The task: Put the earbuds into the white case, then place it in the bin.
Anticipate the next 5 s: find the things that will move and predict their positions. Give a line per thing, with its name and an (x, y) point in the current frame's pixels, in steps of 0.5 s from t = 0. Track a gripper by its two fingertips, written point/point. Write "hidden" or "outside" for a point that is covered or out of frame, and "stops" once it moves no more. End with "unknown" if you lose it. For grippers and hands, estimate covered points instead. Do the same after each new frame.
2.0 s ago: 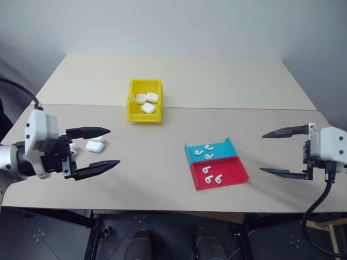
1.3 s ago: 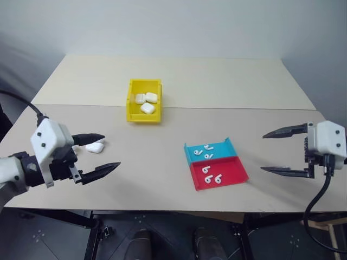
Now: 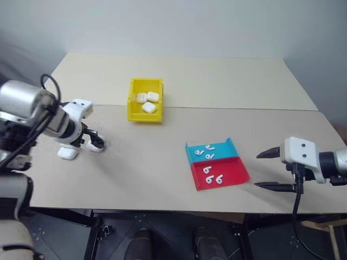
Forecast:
white earbud charging case: (95, 144) (95, 144) (95, 144) (98, 140) (111, 122) (136, 109) (164, 139) (158, 164) (158, 165) (161, 165) (162, 164)
left gripper: (82, 142)/(103, 146) (85, 141)/(105, 144) (87, 142)/(108, 146) (91, 140)/(111, 145) (104, 121)/(121, 130) (131, 107)/(145, 119) (162, 129)/(176, 151) (164, 152)/(169, 178) (164, 152)/(169, 178) stops
right gripper: (256, 157)/(254, 184) (259, 157)/(255, 182) (258, 159)/(254, 185) (259, 157)/(255, 182) (260, 149)/(256, 175) (259, 146)/(258, 174) (233, 154)/(244, 183) (218, 163)/(231, 185) (214, 170)/(227, 183) (214, 174)/(226, 184) (214, 175)/(224, 184)

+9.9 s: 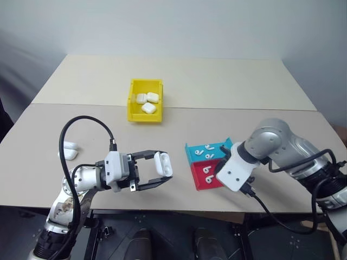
white earbud charging case: (163, 165) (164, 165) (164, 165) (164, 165) (164, 165) (174, 158) (187, 150) (199, 142) (198, 142) (194, 146) (176, 169)
white earbud: hidden hidden hidden hidden hidden hidden hidden (203, 128) (202, 131) (197, 138) (178, 162)
left gripper: (167, 153)/(173, 177) (167, 153)/(173, 177) (168, 154)/(173, 178) (168, 154)/(173, 178) (168, 153)/(173, 177) (176, 146)/(184, 172) (187, 137)/(198, 166) (198, 128)/(211, 160) (198, 127)/(210, 160) (197, 132)/(204, 163) (179, 157)/(184, 183)
right gripper: (215, 173)/(225, 182) (216, 174)/(225, 182) (216, 174)/(225, 181) (217, 175)/(223, 181) (217, 175)/(222, 181) (212, 160)/(216, 168) (206, 140)/(207, 151) (199, 121)/(199, 134) (198, 120)/(198, 138) (200, 113)/(200, 135) (204, 119)/(206, 133)

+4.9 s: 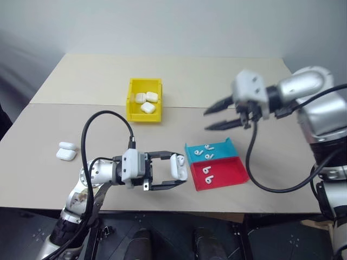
white earbud charging case: (179, 167) (166, 178) (168, 176) (169, 175) (170, 175) (170, 174) (171, 174) (171, 174) (176, 157) (197, 134) (204, 129)
white earbud: (181, 160) (168, 171) (170, 169) (171, 168) (172, 168) (172, 168) (172, 168) (172, 167) (177, 150) (199, 127) (206, 122)
white earbud: (209, 147) (209, 147) (208, 147) (207, 147) (206, 147) (205, 147) (204, 147) (205, 147) (212, 111) (228, 97) (216, 115)
left gripper: (182, 155)/(187, 181) (169, 166)/(174, 190) (171, 164)/(176, 189) (172, 164)/(178, 188) (172, 163)/(178, 188) (173, 162)/(179, 187) (173, 162)/(179, 187) (173, 162)/(179, 186) (177, 145)/(186, 170) (199, 121)/(208, 150) (207, 116)/(215, 147)
right gripper: (203, 114)/(204, 129) (207, 139)/(210, 149) (206, 141)/(209, 150) (205, 143)/(209, 151) (204, 143)/(208, 151) (203, 144)/(207, 150) (203, 144)/(206, 150) (204, 145)/(207, 150) (212, 108)/(211, 116) (232, 92)/(225, 105) (221, 110)/(213, 124)

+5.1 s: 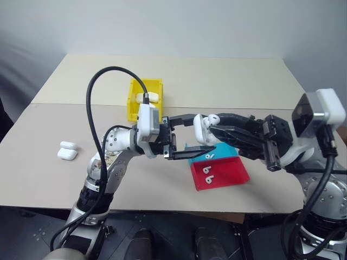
white earbud charging case: (205, 129) (203, 129) (202, 129) (200, 130) (204, 130) (206, 130) (208, 130) (202, 121) hidden (153, 100) (153, 104)
white earbud: (213, 120) (210, 128) (208, 131) (205, 135) (208, 136) (211, 135) hidden hidden hidden hidden hidden
left gripper: (207, 116)/(216, 147) (206, 116)/(214, 147) (205, 117)/(213, 147) (202, 118)/(211, 147) (205, 118)/(214, 146) (208, 117)/(216, 144) (208, 117)/(216, 143) (200, 108)/(210, 132) (160, 92)/(173, 100) (138, 89)/(156, 88) (133, 79)/(159, 76)
right gripper: (217, 115)/(209, 128) (212, 124)/(206, 136) (211, 126)/(205, 138) (206, 128)/(202, 148) (210, 111)/(208, 121) (201, 108)/(199, 112) (197, 115)/(196, 118) (208, 97)/(207, 100) (224, 83)/(224, 86) (227, 92)/(227, 95) (227, 94)/(227, 97)

